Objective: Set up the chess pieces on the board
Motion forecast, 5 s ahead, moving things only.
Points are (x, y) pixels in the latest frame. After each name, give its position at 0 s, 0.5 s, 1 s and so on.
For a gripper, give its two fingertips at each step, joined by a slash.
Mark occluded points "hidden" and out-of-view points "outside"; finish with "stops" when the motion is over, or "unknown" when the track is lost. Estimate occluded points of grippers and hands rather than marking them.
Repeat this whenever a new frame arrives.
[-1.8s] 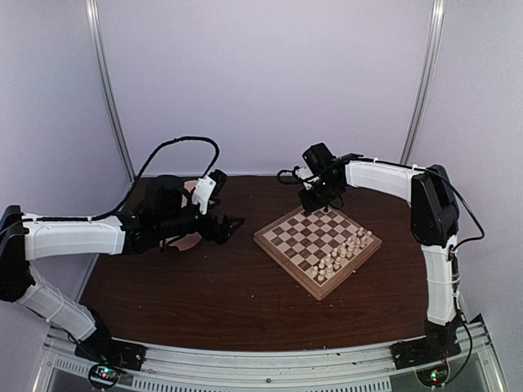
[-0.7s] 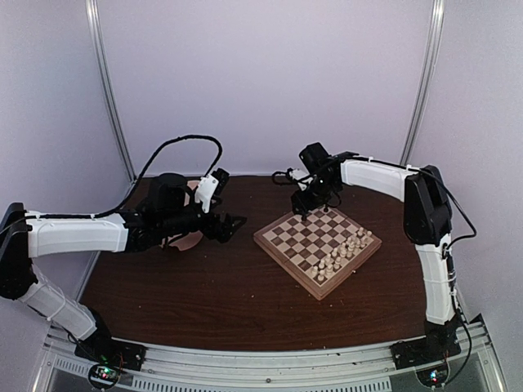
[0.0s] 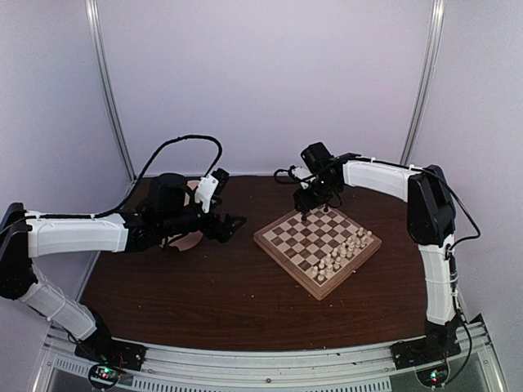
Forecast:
robot's left gripper: (222, 202)/(246, 220) (222, 201)/(246, 220) (222, 201)/(246, 220) (222, 202)/(246, 220) (222, 202)/(246, 220) (222, 201)/(245, 220) (219, 200)/(244, 217) (186, 199)/(210, 204) (171, 212)/(184, 211) (166, 221)/(177, 220) (166, 229)/(175, 229)
robot's right gripper: (298, 208)/(309, 203) (302, 207)/(308, 204) (303, 209)/(308, 207) (304, 209)/(307, 207) (301, 208)/(304, 206) (299, 208)/(304, 206) (293, 210)/(308, 202) (302, 198)/(319, 191) (308, 203)/(323, 198) stops

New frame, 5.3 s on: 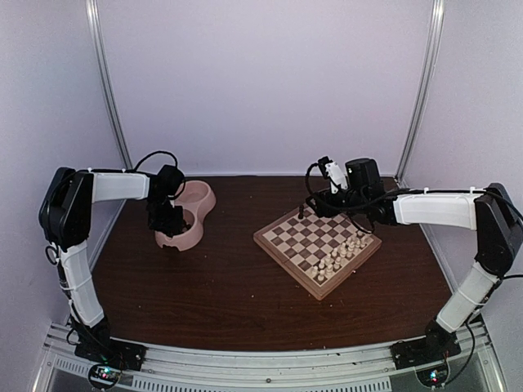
dark chess pawn: hidden (170, 219) (171, 210) (178, 213) (228, 216) (263, 239) (276, 238) hidden hidden (277, 238) (277, 238)
robot's left gripper: (168, 230)/(174, 230) (167, 217)/(170, 217) (170, 205)/(173, 204) (178, 208)/(181, 208) (230, 210)/(232, 211) (264, 234)/(267, 235) (278, 231)/(280, 233) (277, 233)/(283, 237) (268, 210)/(279, 217) (214, 195)/(227, 200) (198, 200)/(212, 203)
robot's right gripper: (307, 201)/(322, 195) (307, 200)/(322, 195) (307, 200)/(322, 195) (307, 200)/(322, 195) (310, 204)/(325, 198) (314, 198)/(330, 193) (314, 198)/(330, 193) (314, 198)/(330, 193) (306, 200)/(318, 195) (277, 225)/(285, 218) (276, 238)/(282, 232)

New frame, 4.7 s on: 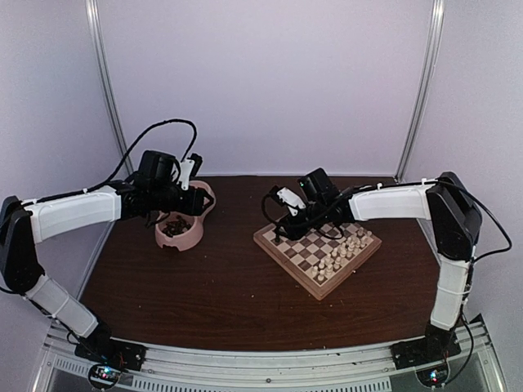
dark chess pawn: (277, 238) (277, 238) (277, 238) (277, 238) (279, 233) (291, 224) hidden hidden hidden hidden hidden
robot's left gripper: (200, 198)/(213, 201) (198, 201)/(211, 204) (198, 201)/(211, 204) (198, 202)/(211, 205) (197, 203)/(211, 206) (194, 201)/(208, 205) (190, 200)/(204, 203) stops
robot's right gripper: (276, 232)/(283, 226) (275, 239)/(281, 234) (275, 238)/(280, 234) (276, 236)/(278, 234) (280, 231)/(282, 229) (292, 219)/(294, 218) (311, 204)/(313, 202) (321, 205)/(323, 205) (320, 208)/(323, 208) stops

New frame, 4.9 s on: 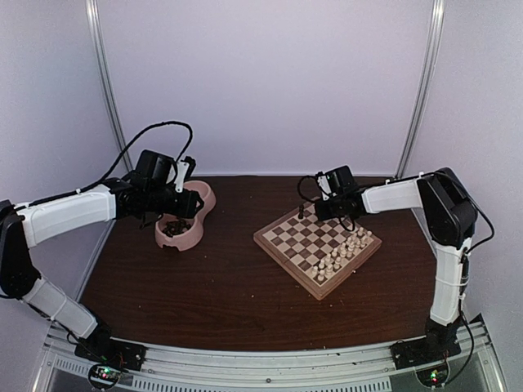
dark chess rook: (169, 228) (169, 228) (169, 228) (169, 228) (169, 228) (169, 228) (169, 228) hidden hidden hidden (170, 214)
robot's left gripper: (188, 201)/(203, 204) (188, 201)/(203, 205) (189, 200)/(203, 204) (189, 199)/(203, 202) (179, 208)/(191, 208) (165, 222)/(176, 217) (161, 226)/(169, 220) (163, 228)/(170, 222) (165, 228)/(172, 222) (168, 225)/(171, 223) (164, 208)/(167, 207)
robot's right gripper: (319, 209)/(322, 209) (317, 211)/(324, 209) (317, 212)/(326, 209) (316, 198)/(327, 196) (315, 191)/(326, 189) (314, 198)/(324, 195) stops

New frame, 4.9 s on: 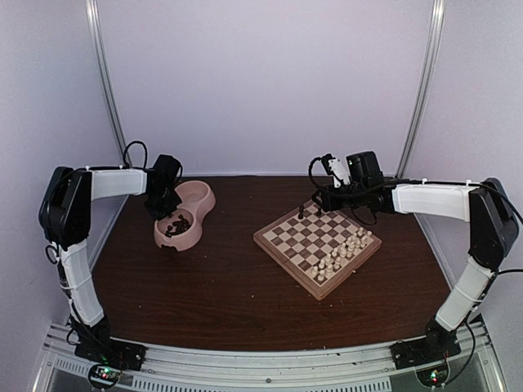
dark chess rook: (170, 214) hidden hidden hidden hidden hidden hidden (284, 244) stops
robot's left gripper: (165, 213)/(168, 211) (164, 209)/(167, 207) (190, 194)/(193, 193) (255, 204)/(257, 204) (284, 228)/(286, 229) (289, 238)/(292, 240) (280, 236)/(293, 246) (257, 201)/(276, 211) (199, 186)/(219, 189) (187, 189)/(209, 192) (186, 190)/(208, 194)
robot's right gripper: (312, 198)/(322, 195) (312, 199)/(322, 196) (313, 199)/(323, 197) (314, 200)/(324, 197) (319, 203)/(329, 200) (319, 202)/(329, 200) (318, 203)/(328, 200) (302, 215)/(313, 211) (284, 234)/(295, 228) (282, 243)/(291, 236) (283, 244)/(290, 238)

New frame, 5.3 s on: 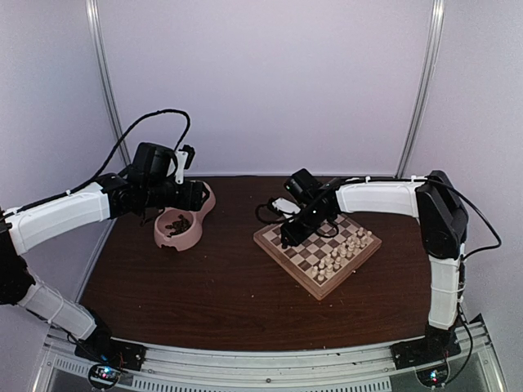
dark chess rook: (284, 244) (284, 244) (285, 238) (296, 222) (308, 206) (320, 191) (320, 195) (319, 201) stops
robot's left gripper: (186, 190)/(208, 194) (186, 191)/(208, 195) (186, 193)/(208, 197) (184, 192)/(206, 197) (175, 185)/(198, 190) (177, 187)/(200, 193) (178, 186)/(201, 192) (178, 187)/(201, 192) (177, 187)/(201, 193) (177, 187)/(202, 193) (171, 187)/(202, 193)
robot's right gripper: (283, 243)/(288, 239) (283, 242)/(286, 240) (285, 238)/(287, 236) (295, 215)/(298, 213) (315, 193)/(318, 191) (321, 185)/(324, 184) (321, 191)/(323, 191) (320, 196)/(323, 195) (319, 199)/(323, 198) (316, 199)/(325, 197) (312, 193)/(331, 187)

